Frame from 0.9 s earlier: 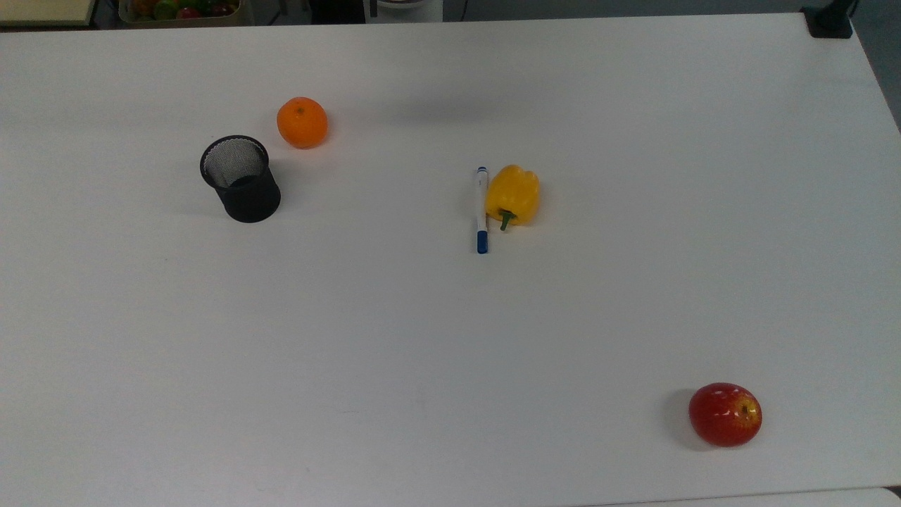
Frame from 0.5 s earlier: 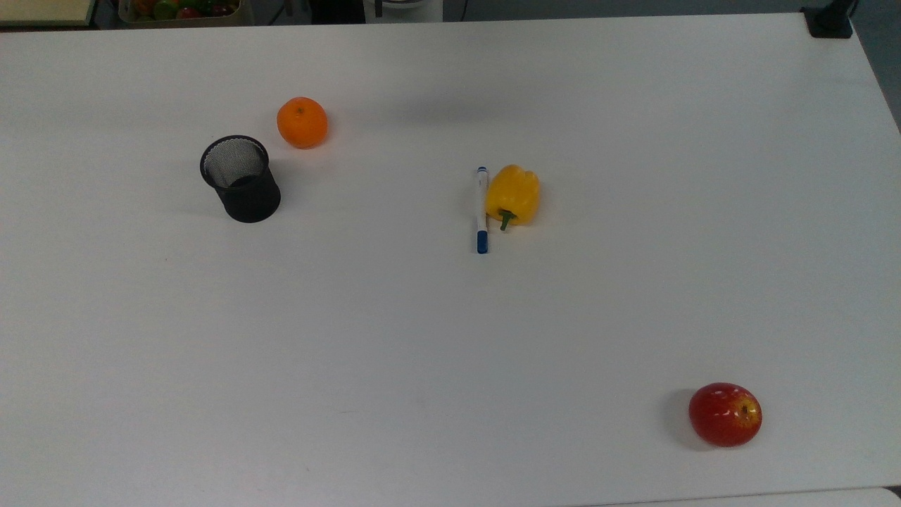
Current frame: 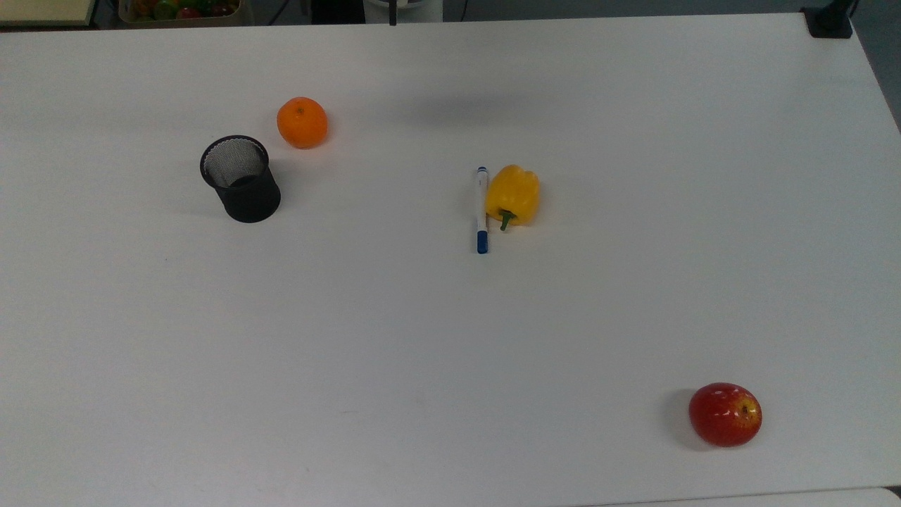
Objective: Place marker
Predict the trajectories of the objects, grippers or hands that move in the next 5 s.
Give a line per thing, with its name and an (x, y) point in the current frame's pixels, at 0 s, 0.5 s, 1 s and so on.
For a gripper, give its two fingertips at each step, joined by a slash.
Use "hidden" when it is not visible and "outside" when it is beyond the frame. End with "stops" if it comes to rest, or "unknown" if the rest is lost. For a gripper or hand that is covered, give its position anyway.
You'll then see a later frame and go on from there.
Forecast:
white marker with blue cap: (481, 210) (481, 210) (481, 210) (481, 210) (481, 210) (481, 210) (480, 210) (477, 210) (470, 194) (450, 144) (388, 102)
gripper: (311, 12)/(389, 20) (340, 67)/(416, 76) (385, 142)/(453, 149) (401, 189)/(464, 195) (430, 216)/(490, 225) (447, 238)/(488, 245) (452, 240)/(488, 246) (467, 244)/(478, 246) (466, 242)/(478, 244) (435, 179)/(448, 181) (362, 136)/(376, 139)

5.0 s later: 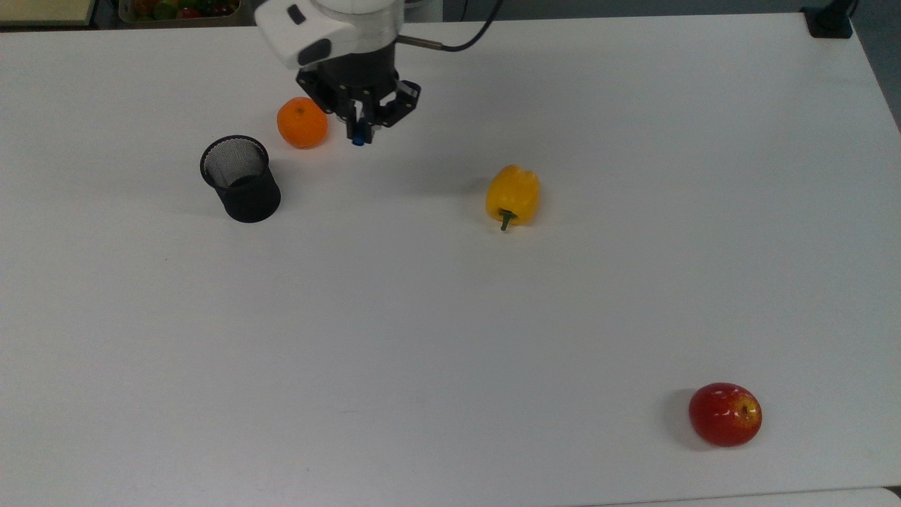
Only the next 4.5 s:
white marker with blue cap: (383, 99) (253, 93) (202, 125) (206, 156) (208, 172) (213, 181) (231, 181) (241, 179) stops
gripper: (352, 134)/(366, 137) (229, 128)/(242, 132) (169, 153)/(182, 158) (178, 184)/(191, 189) (183, 201)/(195, 206) (183, 201)/(197, 207) (167, 189)/(223, 211) (199, 194)/(265, 214) (281, 132)/(356, 146) (322, 33)/(397, 39)

